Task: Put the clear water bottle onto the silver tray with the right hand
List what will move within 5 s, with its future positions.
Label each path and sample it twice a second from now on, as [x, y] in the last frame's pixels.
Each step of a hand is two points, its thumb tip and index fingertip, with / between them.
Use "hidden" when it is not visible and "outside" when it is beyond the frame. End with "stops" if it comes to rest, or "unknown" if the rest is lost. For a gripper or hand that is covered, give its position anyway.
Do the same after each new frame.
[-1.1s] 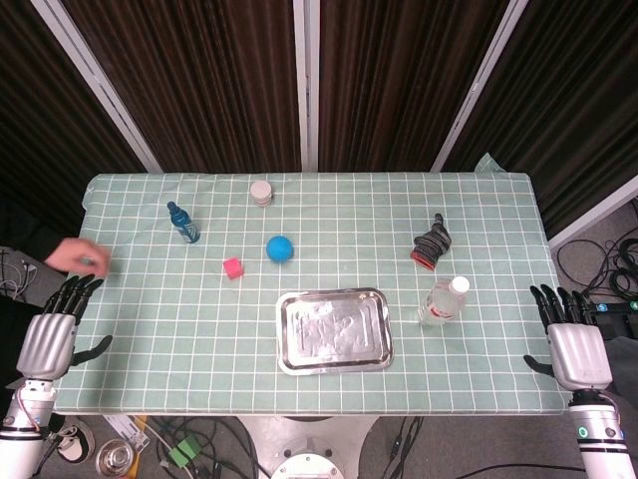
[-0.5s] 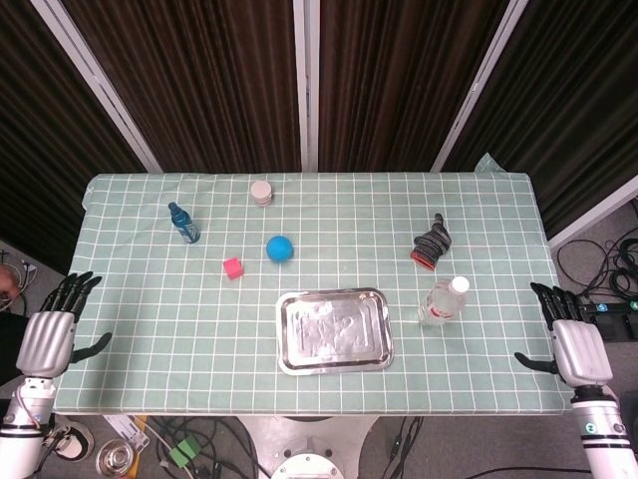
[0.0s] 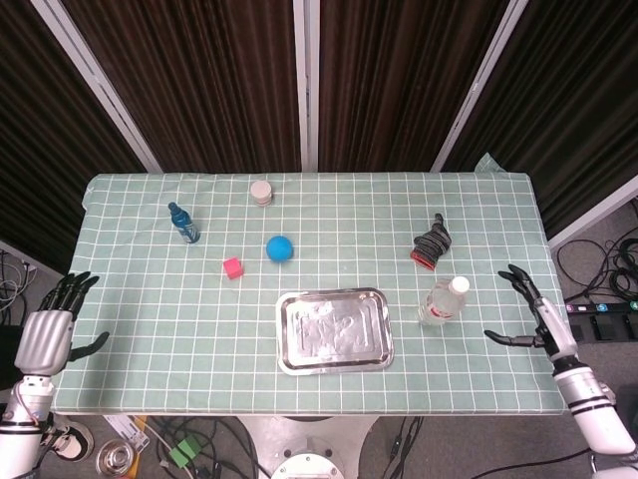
clear water bottle: [443, 301] [443, 301] [441, 294] [438, 278] [446, 277] [423, 282] [388, 287] [406, 282] [404, 288] [362, 303] [345, 314]
right robot hand: [485, 332]/[499, 272] [439, 321]/[442, 278] [424, 308]/[425, 282] [419, 293]/[420, 265] [427, 291]/[431, 263] [404, 299]/[404, 272] [373, 303]/[372, 276] [390, 298]/[390, 271] [387, 303]/[388, 276] [350, 319]/[349, 290] [333, 327]/[328, 293]

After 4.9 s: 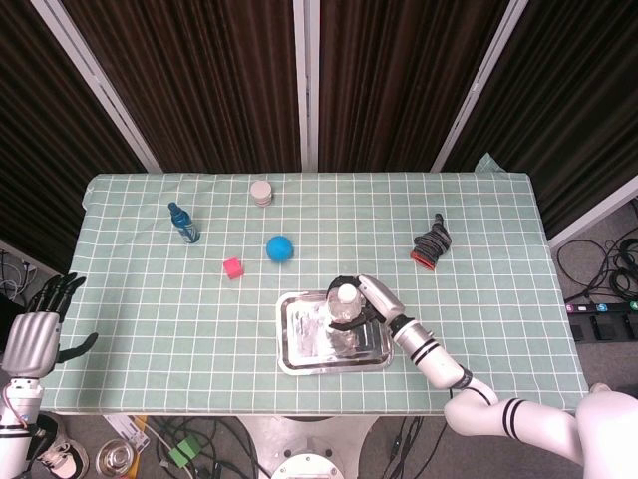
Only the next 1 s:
right robot hand: [330, 324]/[327, 296] [344, 335]/[333, 278] [434, 326]/[422, 259]

